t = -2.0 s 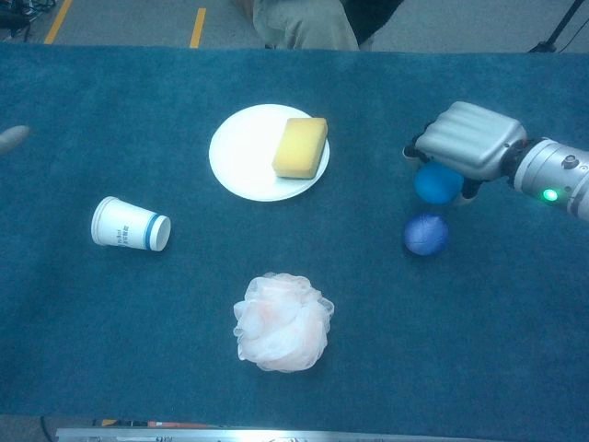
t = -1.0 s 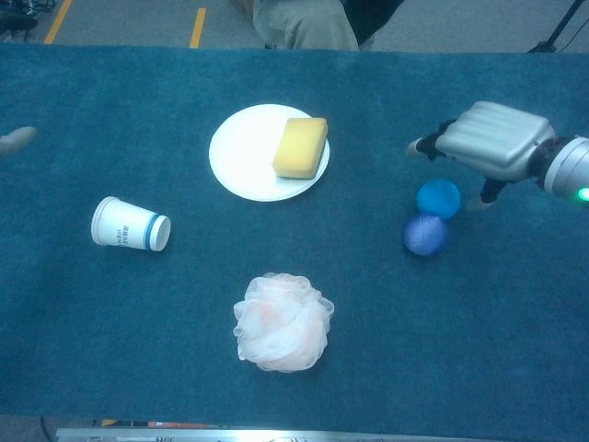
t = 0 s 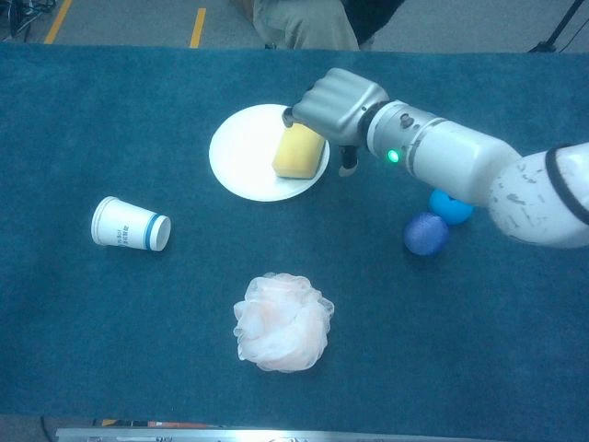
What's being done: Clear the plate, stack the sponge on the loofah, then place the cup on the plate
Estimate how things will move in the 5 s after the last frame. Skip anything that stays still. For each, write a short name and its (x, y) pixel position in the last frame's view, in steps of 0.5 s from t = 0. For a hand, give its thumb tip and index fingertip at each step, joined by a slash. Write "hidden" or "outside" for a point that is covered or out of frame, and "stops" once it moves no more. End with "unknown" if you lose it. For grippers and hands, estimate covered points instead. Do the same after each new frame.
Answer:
yellow sponge: (300, 147) (300, 147) (299, 147) (292, 148) (286, 146) (290, 144) (289, 163) (295, 219) (300, 270) stops
right robot hand: (341, 173)/(287, 125) (329, 172)/(278, 126) (320, 172)/(274, 126) (308, 174)/(266, 127) (302, 168)/(275, 135) (308, 165)/(285, 134) (310, 186)/(285, 155) (326, 241)/(291, 213) (336, 286)/(295, 265) (336, 256)/(277, 223) (355, 203)/(299, 159)

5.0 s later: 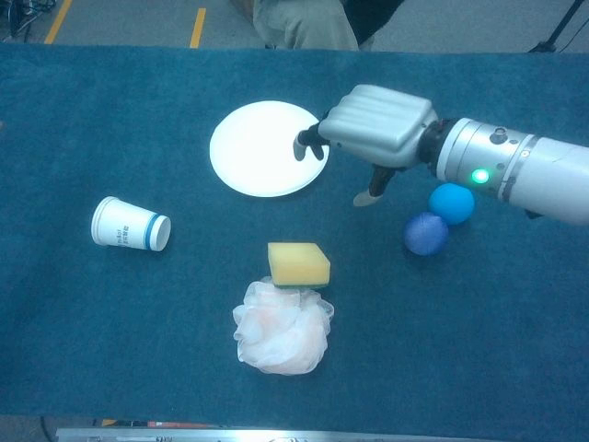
white paper cup: (130, 226) (130, 226) (130, 226) (130, 226) (130, 226) (138, 205) (185, 152) (240, 149) (250, 145) (266, 134) (267, 134)
left robot hand: outside (57, 197)/(97, 115) (108, 224)/(156, 158) (115, 235)/(160, 175) (119, 248)/(161, 192) (133, 224)/(155, 189) (180, 172)/(202, 135) (236, 167)/(255, 132) (243, 163)/(268, 126) (212, 140)/(240, 82) (105, 93)/(116, 11)
right robot hand: (355, 203)/(299, 159) (395, 153)/(343, 97) (441, 138)/(392, 74) (458, 138)/(409, 72) (464, 141)/(416, 76) (471, 137)/(425, 70) (479, 141)/(433, 75) (487, 141)/(442, 73) (493, 139)/(448, 71) (511, 129)/(471, 57) (546, 128)/(512, 53)

